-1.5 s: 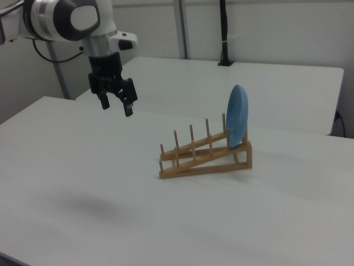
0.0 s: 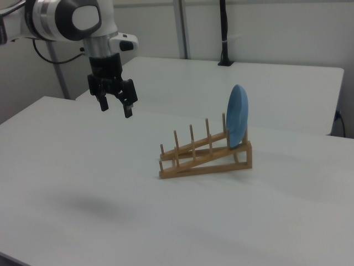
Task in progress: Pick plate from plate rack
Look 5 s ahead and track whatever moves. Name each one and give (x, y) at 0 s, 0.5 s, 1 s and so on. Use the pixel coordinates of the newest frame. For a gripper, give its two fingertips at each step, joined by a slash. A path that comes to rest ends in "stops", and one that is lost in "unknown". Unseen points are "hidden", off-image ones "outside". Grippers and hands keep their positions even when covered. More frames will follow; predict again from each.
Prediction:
blue plate: (237, 116) (237, 116) (237, 116) (237, 116) (237, 116) (237, 116) (237, 116) (237, 116) (238, 115) (238, 102) (237, 82)
gripper: (129, 117)/(107, 111) (133, 119)/(111, 113) (150, 106)/(128, 103) (172, 86)/(150, 89) (208, 83)/(188, 92) (238, 81)/(219, 91) (252, 96)/(235, 104) (250, 97)/(239, 102) (249, 99)/(246, 100) (250, 92)/(248, 93) (248, 61)/(247, 62)

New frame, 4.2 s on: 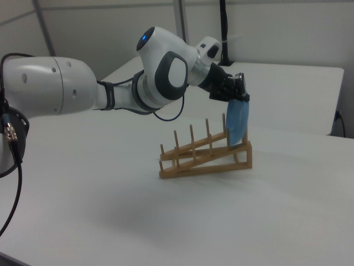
blue plate: (238, 115) (238, 94) (237, 74) (232, 112) (227, 149) (206, 173) (172, 185) (151, 189) (137, 187) (133, 187) (133, 187)
gripper: (249, 99)/(247, 100) (250, 82)/(248, 83) (247, 55)/(246, 56) (255, 70)/(253, 71) (259, 151)/(257, 150) (238, 172)/(236, 171) (206, 196)/(204, 195) (174, 188)/(172, 188) (167, 188)/(158, 187) (176, 165)/(151, 160) (132, 128)/(109, 124)

